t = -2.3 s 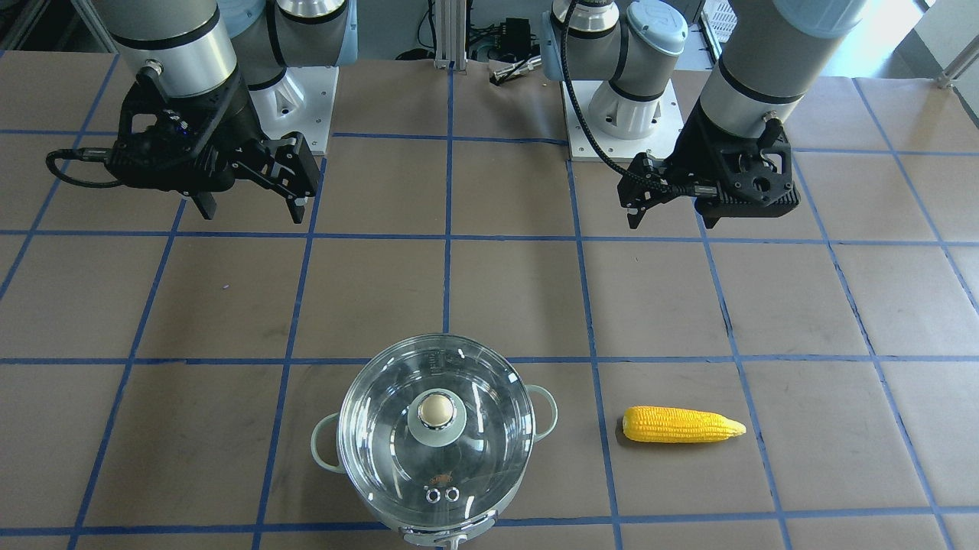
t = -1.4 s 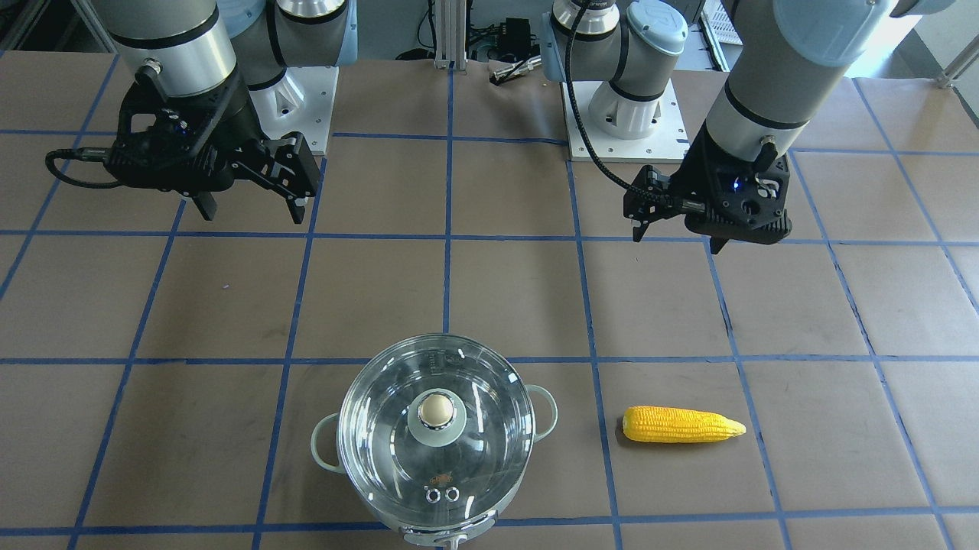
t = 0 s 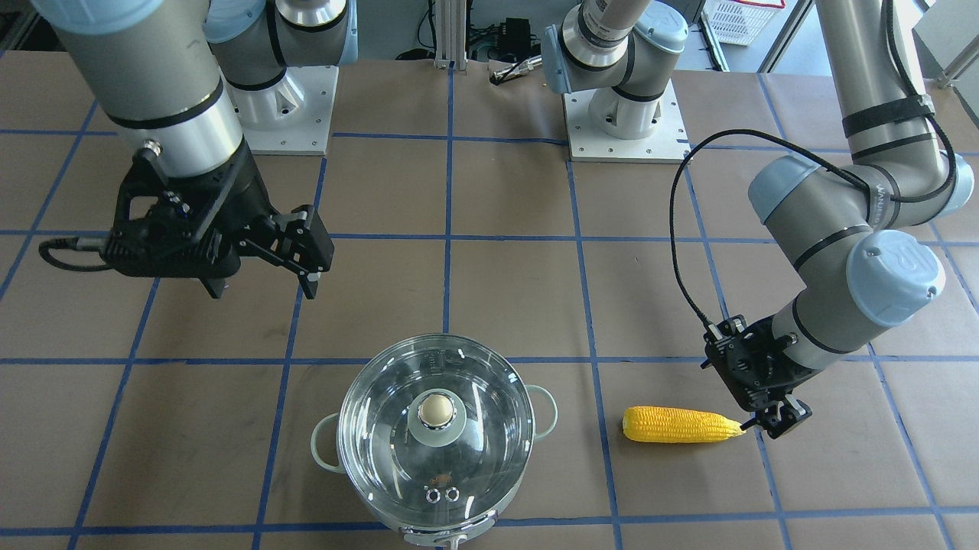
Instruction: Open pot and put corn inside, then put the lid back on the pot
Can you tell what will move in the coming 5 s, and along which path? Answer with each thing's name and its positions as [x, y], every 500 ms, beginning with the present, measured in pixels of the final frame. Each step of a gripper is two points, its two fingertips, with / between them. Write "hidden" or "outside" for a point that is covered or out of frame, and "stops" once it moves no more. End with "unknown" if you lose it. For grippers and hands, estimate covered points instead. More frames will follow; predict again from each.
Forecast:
glass pot lid: [436, 426] [436, 426] [436, 426] [436, 426] [436, 426] [440, 426] [434, 423] [416, 414] [291, 342] [227, 303] [215, 293]
yellow corn cob: [681, 425] [681, 425] [681, 425] [681, 425] [680, 425] [677, 428] [679, 425] [690, 416] [664, 409] [595, 407] [490, 409]
robot's left gripper: [744, 423]/[707, 368] [732, 442]/[700, 387] [720, 446]/[690, 392] [708, 454]/[681, 399] [697, 458]/[672, 404] [682, 451]/[666, 413] [672, 443]/[660, 415] [689, 426]/[674, 403] [677, 423]/[658, 400] [587, 435]/[569, 412] [478, 432]/[470, 409]
robot's right gripper: [311, 295]/[225, 293] [426, 397]/[347, 394] [461, 420]/[389, 420] [463, 419]/[395, 420] [468, 416]/[410, 419] [462, 416]/[422, 418] [458, 412]/[417, 414] [416, 379]/[371, 382] [286, 301]/[237, 304] [228, 267]/[179, 270] [231, 266]/[182, 270]

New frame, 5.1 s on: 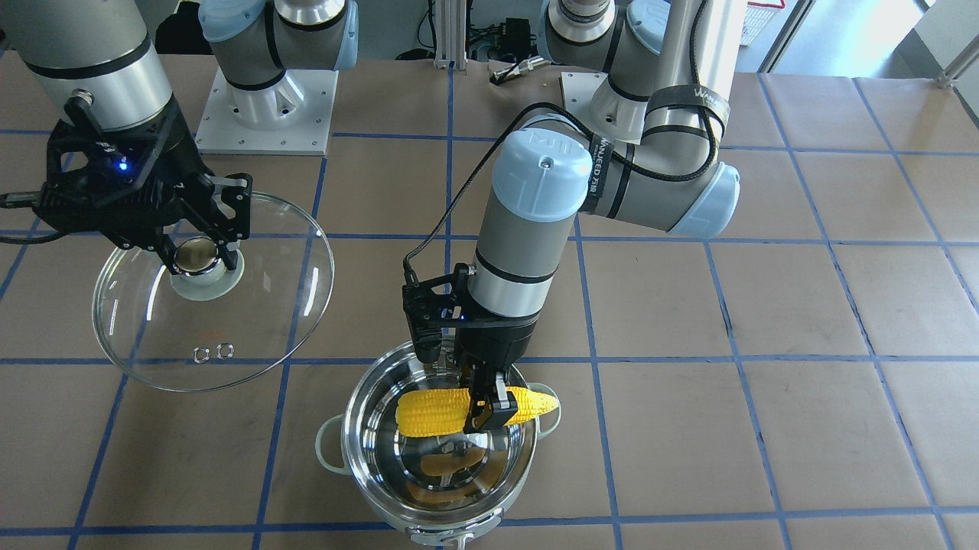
glass pot lid: [213, 292] [213, 291] [213, 291] [213, 290] [213, 292] [234, 309] [290, 348] [361, 387] [416, 416] [429, 420] [442, 423]
yellow corn cob: [474, 409] [463, 425] [451, 441] [440, 454] [435, 440] stops
robot's left gripper: [472, 432]/[464, 409] [455, 441]/[449, 418] [445, 442]/[438, 417] [458, 446]/[431, 389] [501, 413]/[454, 358] [612, 372]/[538, 332] [653, 296]/[572, 281] [659, 254]/[583, 251] [651, 248]/[579, 246] stops
robot's right gripper: [231, 266]/[182, 270] [230, 266]/[181, 269] [231, 264]/[181, 268] [231, 264]/[182, 267] [231, 264]/[182, 268] [233, 276]/[182, 280] [312, 320]/[263, 324] [393, 368]/[347, 371] [445, 407]/[402, 407] [455, 421]/[414, 418] [469, 416]/[429, 414]

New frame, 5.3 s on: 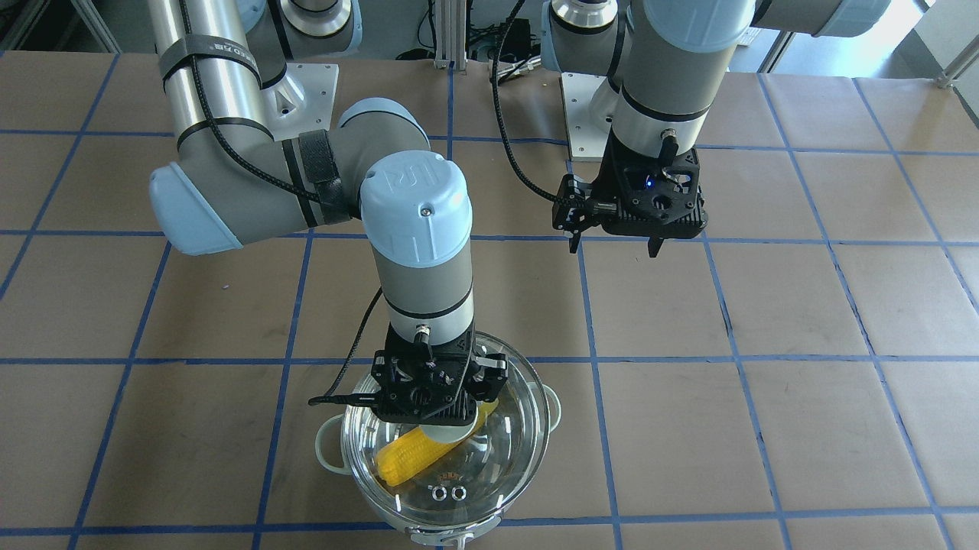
robot's left gripper: [647, 252]/[575, 249] [646, 254]/[575, 250] [646, 255]/[575, 252] [646, 256]/[575, 253] [646, 256]/[575, 253] [655, 239]/[582, 237] [680, 223]/[607, 221] [710, 215]/[635, 219] [733, 216]/[660, 224] stops
robot's right gripper: [467, 414]/[427, 412] [461, 413]/[422, 411] [455, 415]/[416, 412] [455, 416]/[416, 413] [456, 418]/[417, 415] [462, 420]/[413, 415] [470, 403]/[393, 399] [448, 385]/[372, 385] [412, 360]/[332, 360] [328, 273]/[241, 270] [321, 250]/[235, 246]

